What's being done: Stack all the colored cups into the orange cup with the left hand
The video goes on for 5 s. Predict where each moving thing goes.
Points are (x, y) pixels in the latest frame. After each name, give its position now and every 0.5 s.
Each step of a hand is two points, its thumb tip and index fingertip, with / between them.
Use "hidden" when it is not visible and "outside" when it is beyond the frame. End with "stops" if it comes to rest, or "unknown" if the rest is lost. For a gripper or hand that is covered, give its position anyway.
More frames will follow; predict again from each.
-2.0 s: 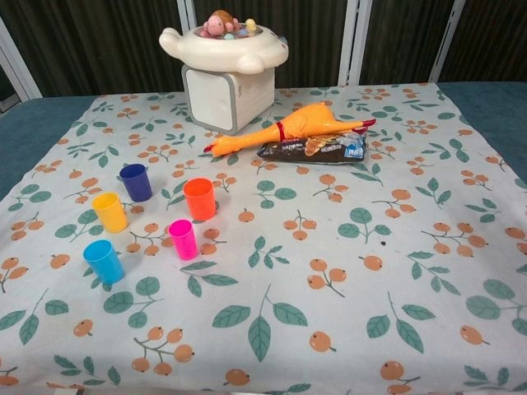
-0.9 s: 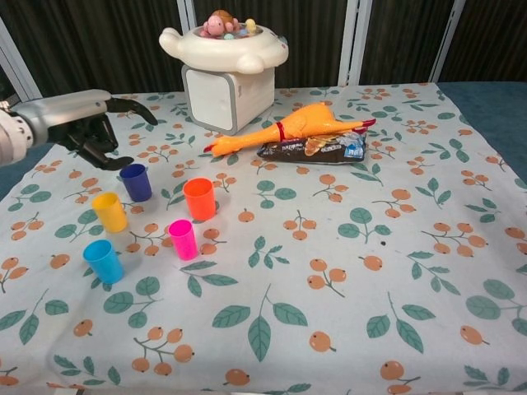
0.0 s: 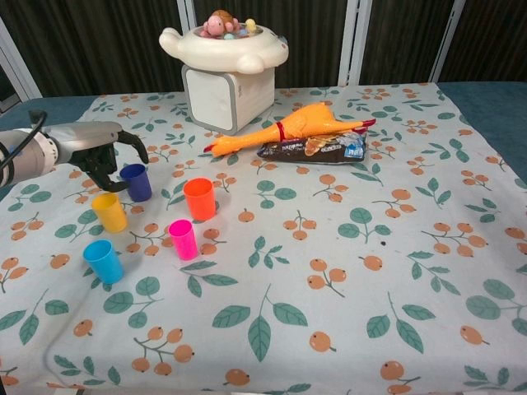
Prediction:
dark blue cup: (136, 183) (136, 184) (148, 165) (163, 148) (178, 167) (185, 181) (201, 194) stops
yellow cup: (110, 212) (110, 212) (110, 212) (110, 212) (110, 212) (110, 212) (110, 212) (110, 212) (108, 214) (108, 208) (127, 172)
left robot hand: (128, 184)/(147, 162) (128, 183)/(139, 166) (138, 165)/(150, 146) (151, 148)/(164, 127) (167, 169)/(181, 148) (173, 182)/(190, 152) (163, 184)/(194, 123) (109, 200)/(144, 145) (88, 222)/(115, 187) (96, 217)/(112, 192) (117, 182)/(129, 155)

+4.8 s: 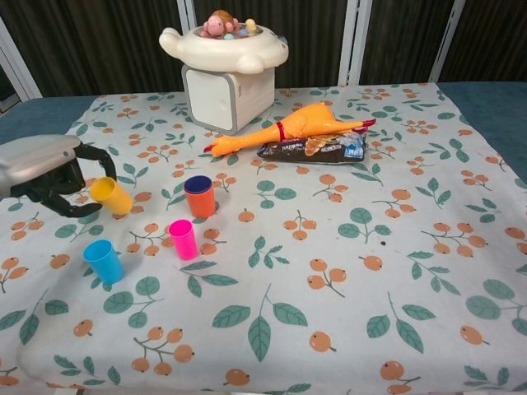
yellow cup: (111, 196) (152, 136) (196, 151) (196, 170) (199, 190) stops
light blue cup: (104, 262) (104, 262) (104, 262) (104, 262) (104, 262) (104, 262) (104, 262) (104, 262) (104, 262) (105, 241) (147, 152)
left robot hand: (101, 205)/(114, 180) (142, 146)/(152, 117) (188, 160)/(194, 132) (189, 179)/(196, 152) (182, 181)/(202, 126) (111, 215)/(149, 140) (87, 270)/(129, 194) (92, 276)/(122, 234) (100, 273)/(120, 246) (105, 251)/(119, 228) (149, 159)/(159, 137)

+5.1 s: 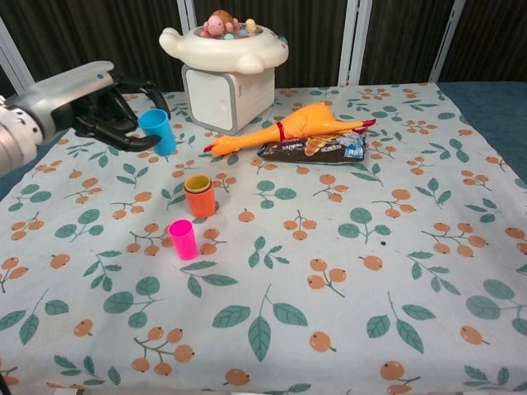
light blue cup: (157, 132) (190, 149) (195, 159) (197, 169) (203, 185) (200, 191) stops
pink cup: (184, 239) (184, 239) (184, 239) (184, 239) (184, 239) (184, 239) (184, 239) (179, 241) (177, 210) (176, 148) (193, 152)
left robot hand: (161, 138)/(169, 117) (194, 154)/(199, 133) (199, 165)/(205, 143) (199, 174)/(206, 146) (191, 182)/(205, 127) (166, 230)/(194, 157) (168, 261)/(196, 208) (171, 255)/(188, 229) (170, 221)/(184, 200) (170, 158)/(180, 136) (188, 161)/(195, 138)

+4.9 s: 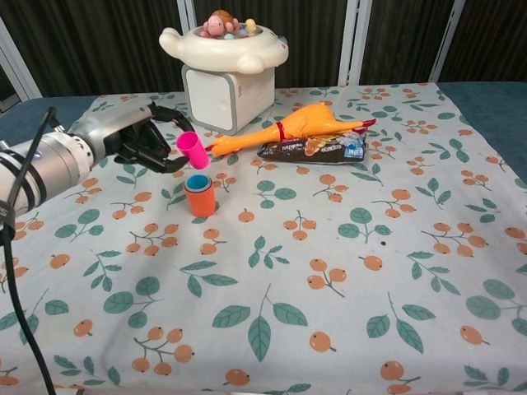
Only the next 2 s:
pink cup: (193, 150) (194, 161) (196, 177) (199, 190) (199, 190)
left robot hand: (188, 159)/(194, 136) (189, 170)/(196, 147) (188, 179)/(197, 144) (153, 190)/(174, 133) (105, 203)/(137, 137)

